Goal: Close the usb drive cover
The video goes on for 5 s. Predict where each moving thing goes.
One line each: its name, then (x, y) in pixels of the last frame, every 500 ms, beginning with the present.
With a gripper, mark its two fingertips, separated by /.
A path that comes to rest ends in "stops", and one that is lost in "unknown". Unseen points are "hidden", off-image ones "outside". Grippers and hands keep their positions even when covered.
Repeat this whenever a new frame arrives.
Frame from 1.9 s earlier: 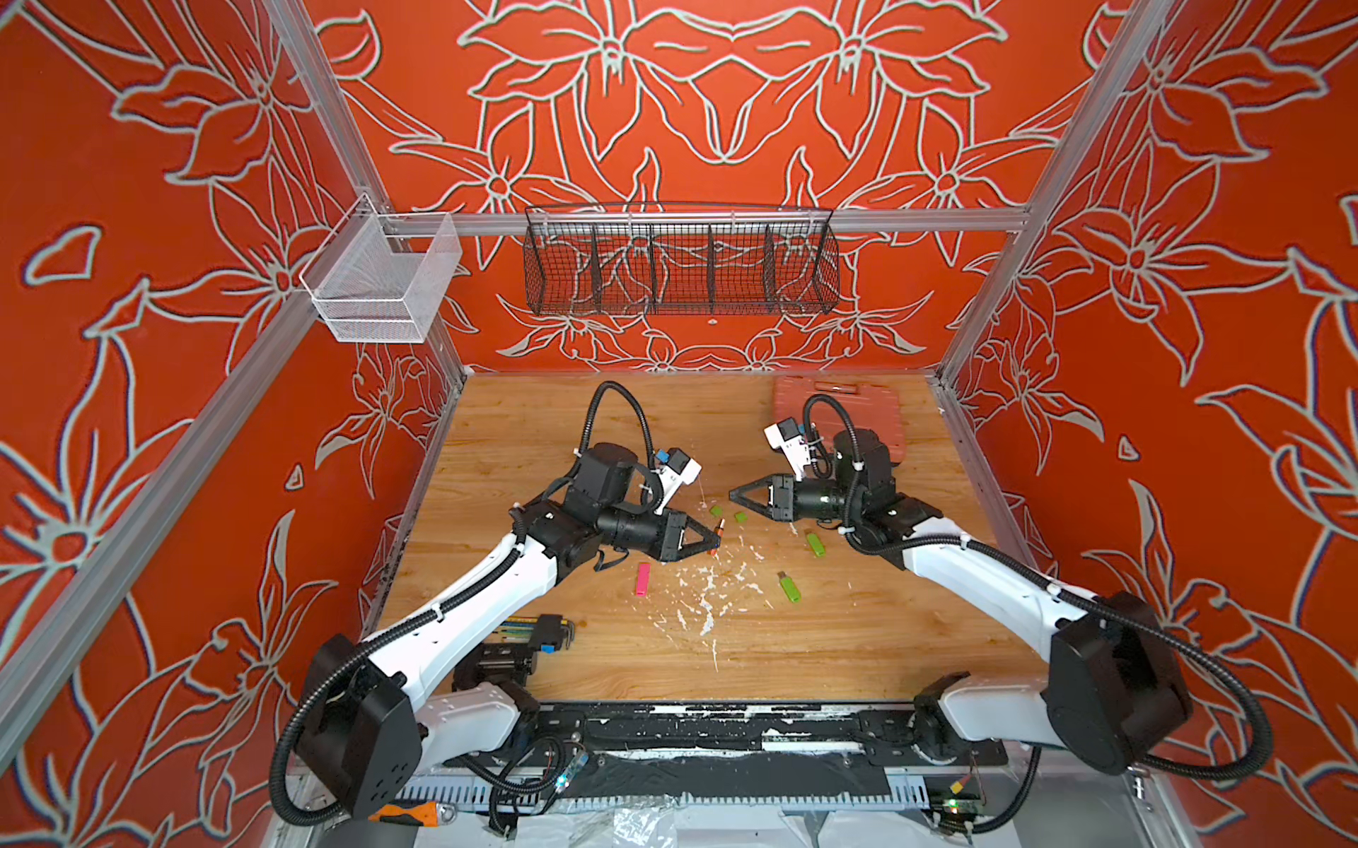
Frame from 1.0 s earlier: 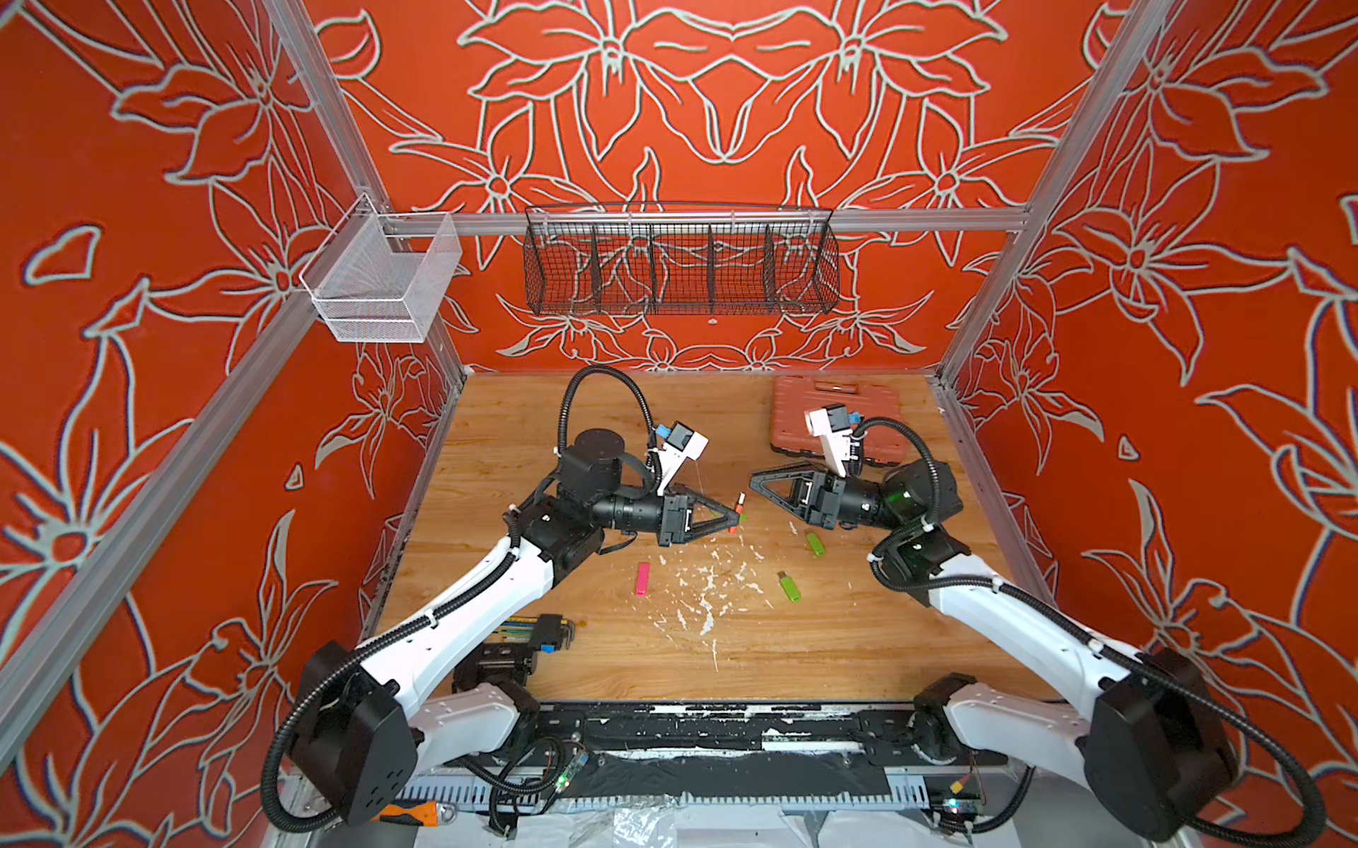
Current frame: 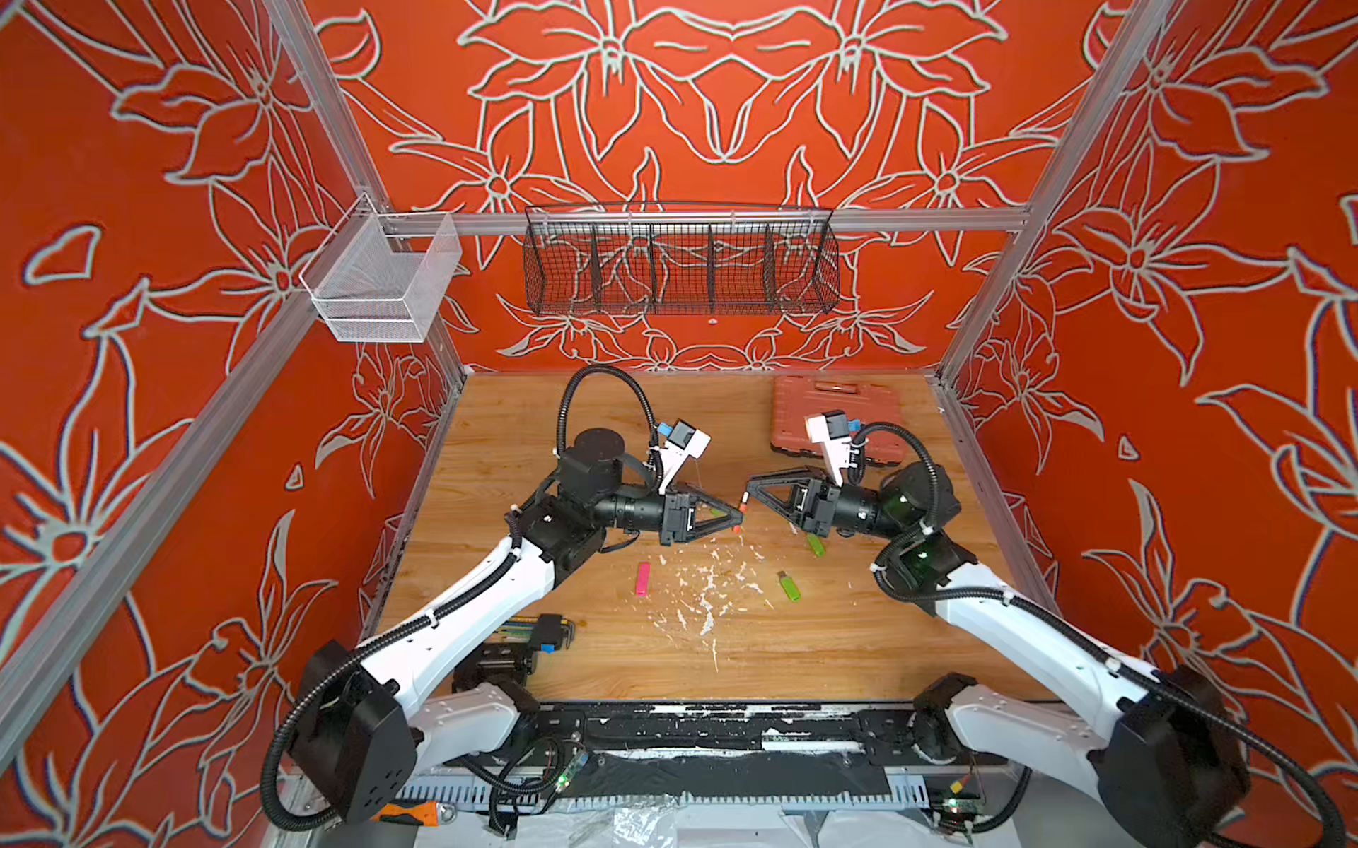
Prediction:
orange USB drive: (741, 513) (742, 515) (744, 515) (746, 515) (749, 512) (752, 504) (753, 499) (753, 497) (719, 487) (693, 506) (681, 514)
robot's left gripper: (739, 517)/(740, 519) (740, 520)/(741, 522) (740, 520)/(742, 522) (742, 517)/(743, 519) (744, 516)/(745, 518) (748, 507)/(749, 509) (750, 500)/(752, 503) (750, 495)/(751, 498) (719, 486)/(721, 488) (682, 519)/(685, 521) (678, 517)/(681, 519)
robot's right gripper: (748, 485)/(747, 482) (746, 483)/(745, 480) (749, 488)/(748, 485) (749, 489)/(748, 486) (753, 489)/(754, 486) (754, 480)/(754, 477) (758, 476)/(758, 473) (764, 476)/(764, 472) (768, 482)/(774, 480) (751, 595)/(760, 593) (741, 601)/(755, 597)

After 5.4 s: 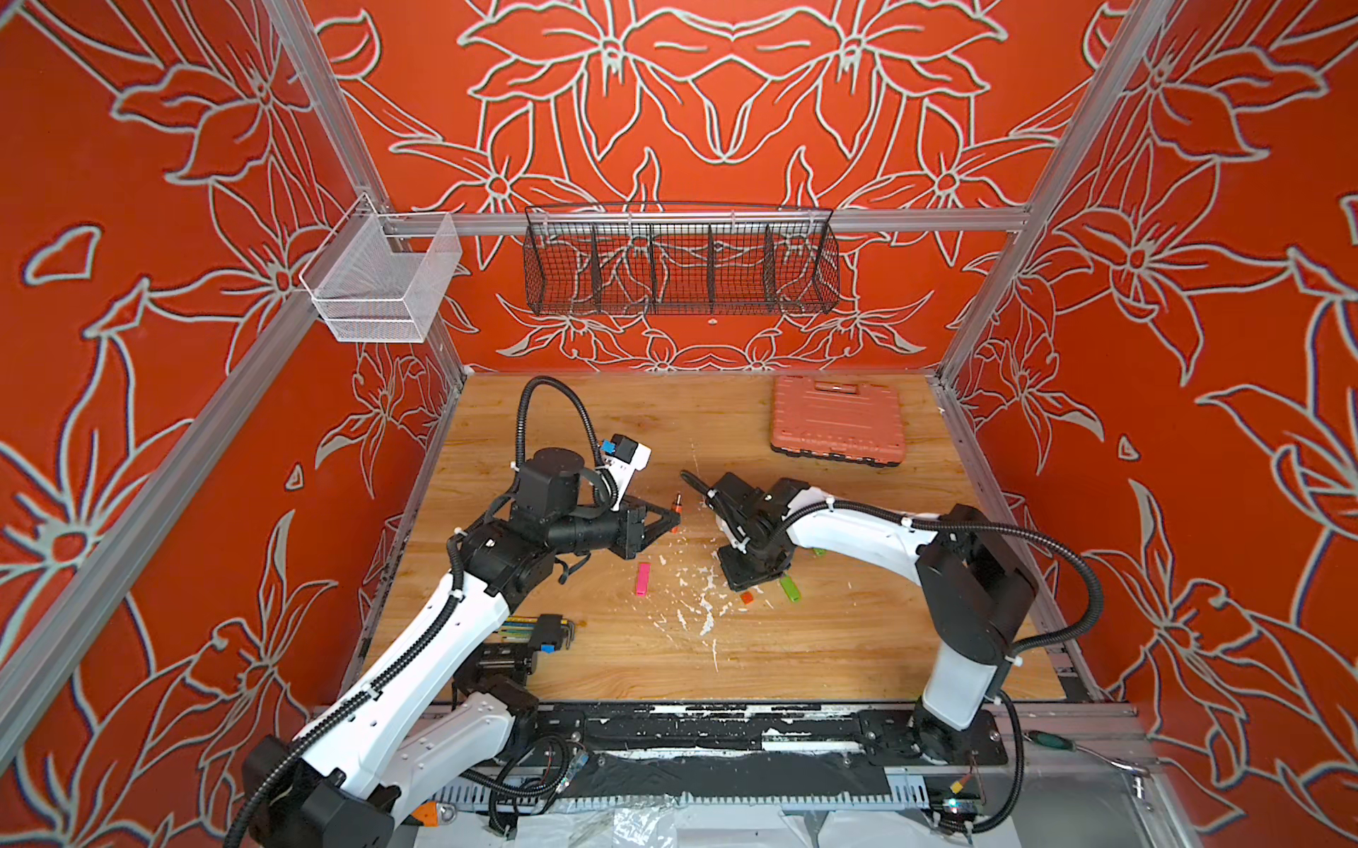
orange USB drive: (677, 513) (675, 513) (675, 513) (678, 514) (686, 517) (721, 530) (731, 521) stops
orange USB cap: (747, 596) (747, 596) (747, 596) (747, 596) hidden (747, 469) (741, 474) (741, 479) stops
robot's left gripper: (673, 517)/(677, 518) (672, 518)/(675, 519) (672, 519)/(675, 520) (673, 519)/(676, 520) (680, 518)/(683, 520) (717, 536)/(719, 537) (730, 523)/(731, 525) stops
robot's right gripper: (731, 586)/(750, 580) (733, 592)/(751, 584) (739, 598)/(754, 589) (741, 598)/(751, 592) (742, 557)/(750, 553) (749, 472)/(753, 472) (741, 474)/(741, 472) (738, 484)/(738, 482) stops

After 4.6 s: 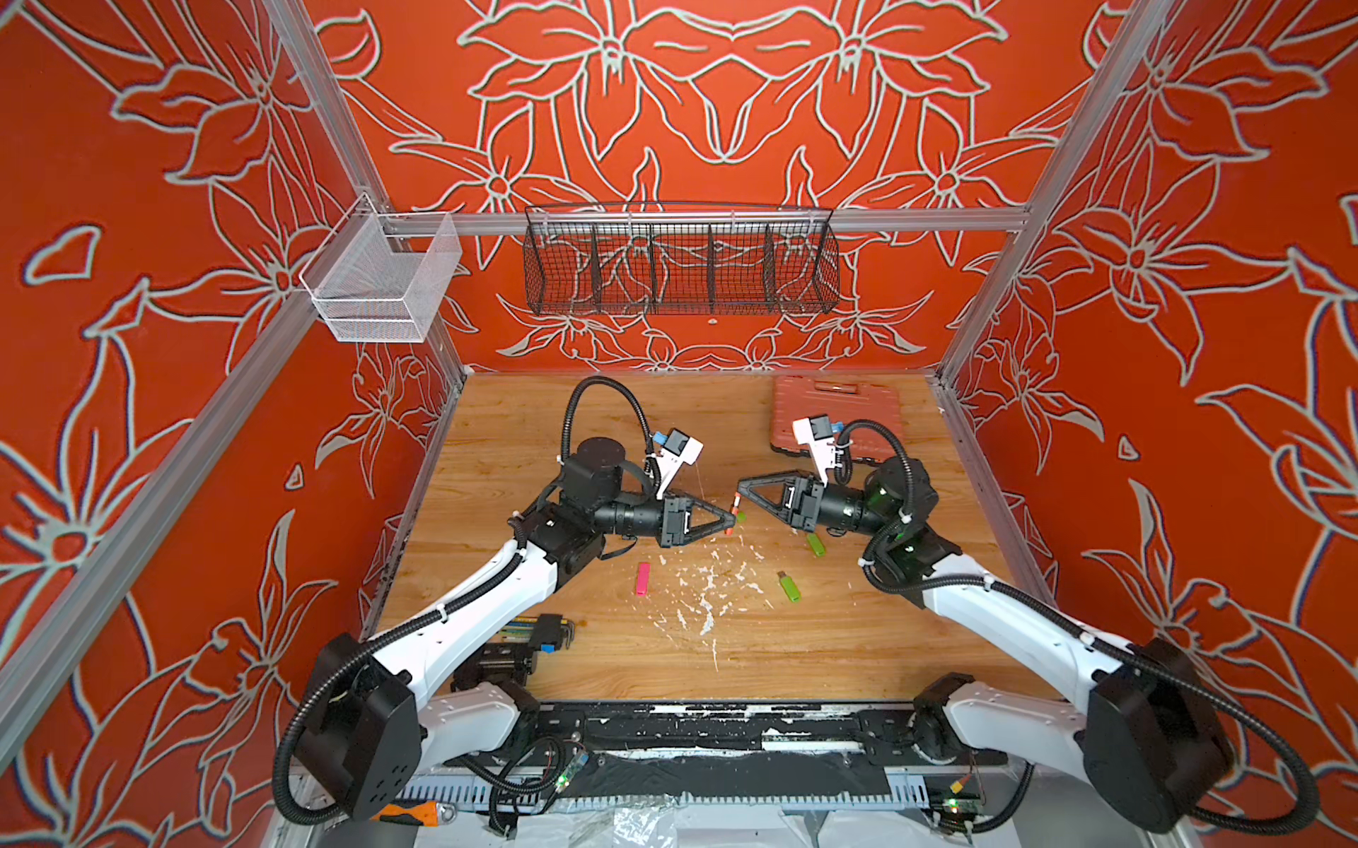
orange USB drive: (734, 515) (737, 515) (738, 513) (738, 511) (738, 509) (740, 505) (745, 488) stops
robot's left gripper: (731, 520)/(732, 522) (733, 520)/(735, 522) (733, 517)/(735, 519) (733, 515)/(735, 516) (734, 513)/(735, 515) (735, 512)/(736, 514) (740, 492)/(741, 495) stops

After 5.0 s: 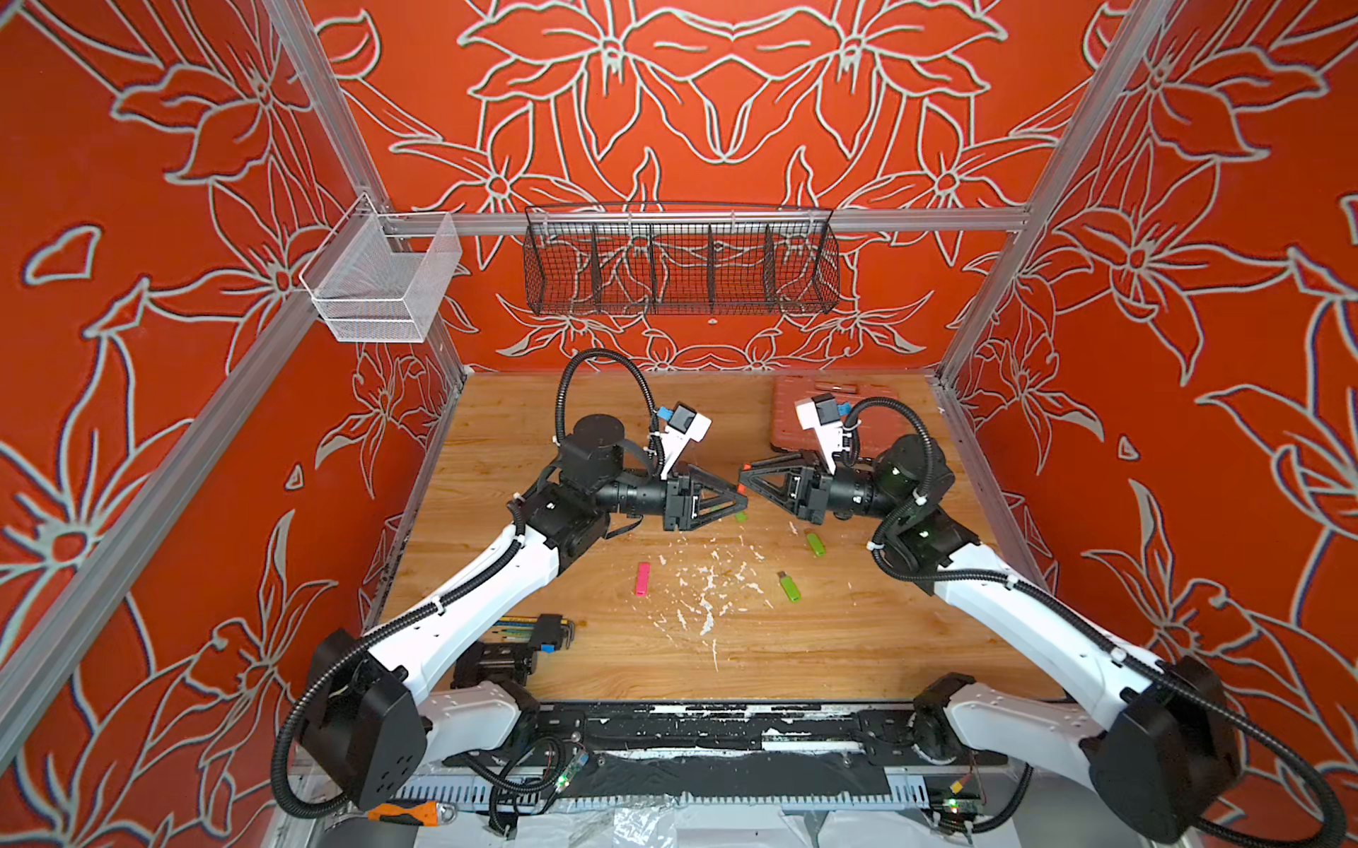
orange USB drive: (745, 490) (747, 485) (745, 481) (745, 481) (745, 483) (746, 482) (747, 481) (749, 475) (749, 461) (743, 465) (726, 491)
robot's left gripper: (740, 494)/(745, 504) (744, 494)/(746, 497) (744, 495)/(746, 498) (744, 495)/(746, 498) (745, 496)/(747, 499) (746, 497)/(747, 499) (746, 497)/(748, 499) (748, 493)/(749, 495) (748, 473)/(750, 475) (754, 471)/(756, 473) (740, 501)/(742, 503)
robot's right gripper: (741, 474)/(741, 470) (743, 475)/(742, 468) (757, 460)/(757, 451) (747, 463)/(747, 453) (745, 463)/(745, 455) (746, 459)/(745, 450) (744, 459)/(744, 453) (744, 454)/(744, 451) (746, 441)/(746, 440) (750, 442)/(755, 434) (771, 445)/(783, 435)

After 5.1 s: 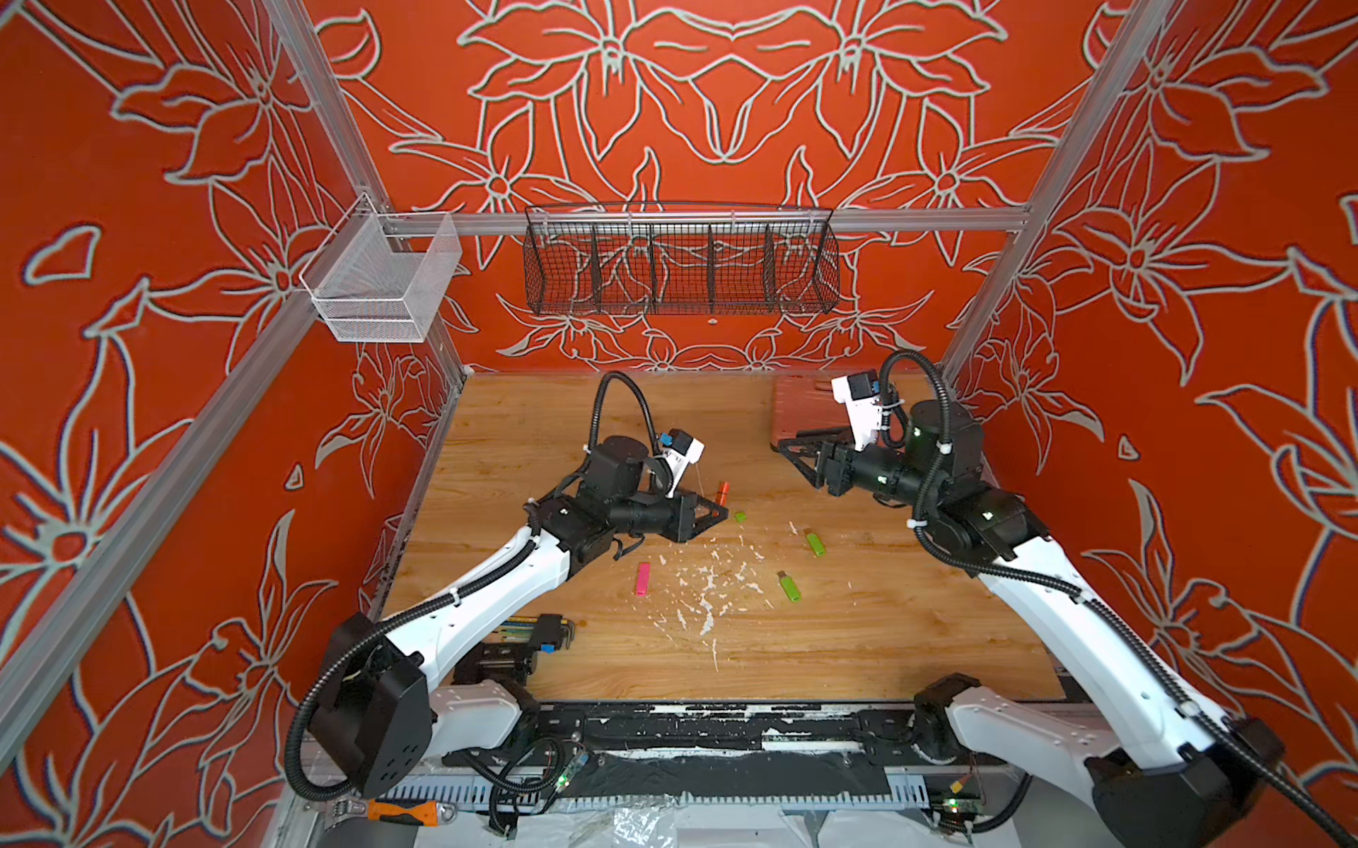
orange USB drive: (721, 498) (684, 570) (679, 586) stops
orange USB cap: (724, 485) (690, 549) hidden hidden (679, 572) stops
robot's left gripper: (721, 513)/(725, 515) (674, 591)/(680, 591) (667, 593)/(686, 592) (656, 563)/(698, 564) (650, 536)/(695, 538) (698, 554)/(736, 563) (760, 564)/(787, 587) (758, 579)/(777, 600) (764, 583)/(774, 596) (740, 570)/(744, 573) (681, 541)/(687, 543)
robot's right gripper: (780, 444)/(797, 436) (789, 505)/(812, 504) (791, 522)/(815, 520) (782, 564)/(808, 561) (771, 592)/(797, 586) (795, 543)/(823, 545) (832, 544)/(861, 551) (829, 545)/(857, 551) (842, 542)/(870, 549) (837, 521)/(868, 524) (746, 505)/(771, 499)

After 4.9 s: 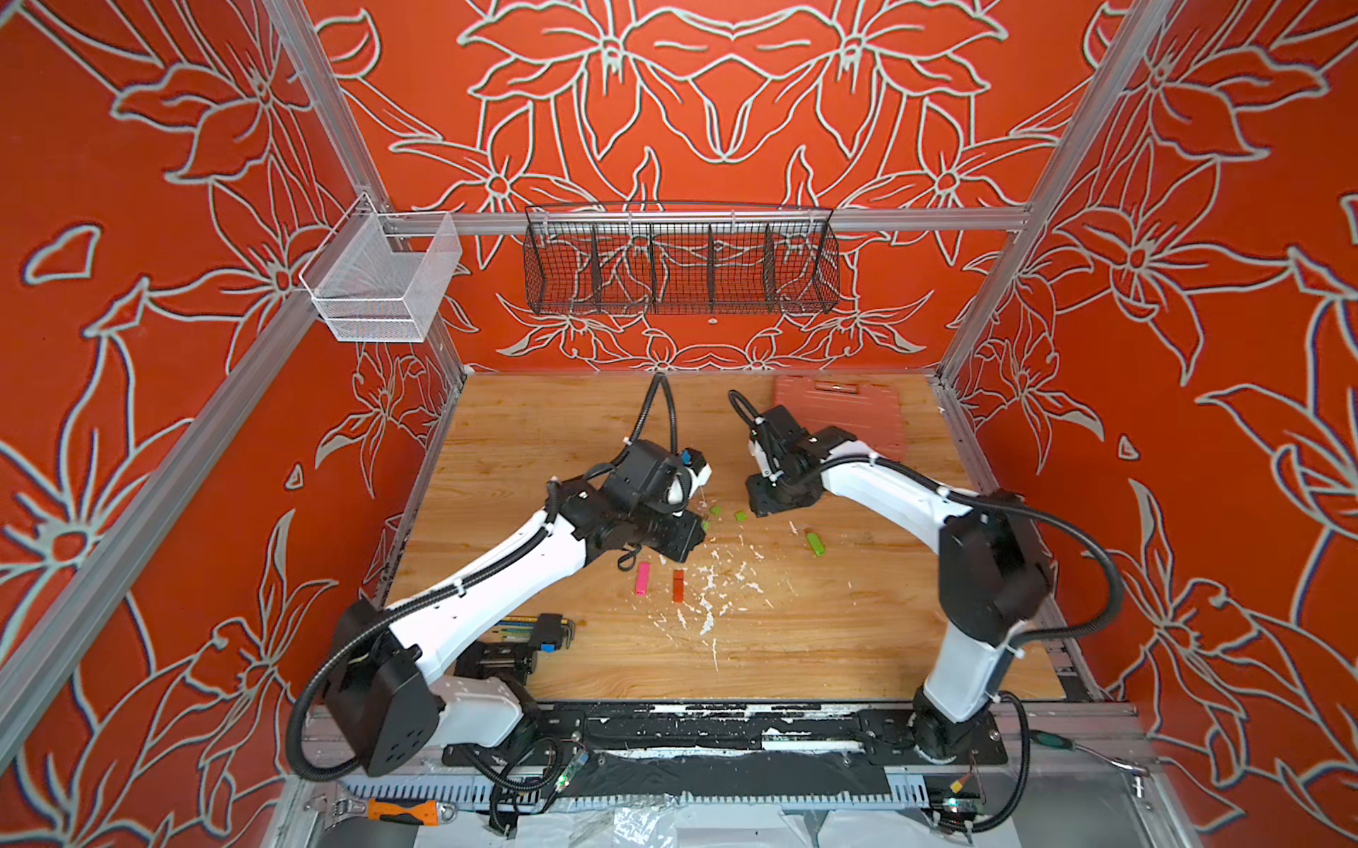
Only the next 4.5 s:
green USB drive: hidden (677, 536) (677, 536) (683, 536) (702, 532) (734, 519) (739, 507) (745, 494) stops
green USB cap: (738, 517) (738, 517) (738, 517) (740, 513) (749, 492) (741, 458) (746, 464) stops
robot's left gripper: (696, 534)/(701, 537) (669, 543)/(676, 545) (670, 541)/(677, 544) (671, 542)/(678, 544) (694, 538)/(700, 540) (729, 523)/(733, 526) (734, 514)/(737, 517) (739, 502)/(741, 505) stops
robot's right gripper: (754, 506)/(779, 500) (729, 508)/(752, 499) (732, 518)/(751, 510) (736, 516)/(747, 512) (749, 488)/(757, 487) (739, 457)/(739, 456) (751, 470)/(750, 468) stops

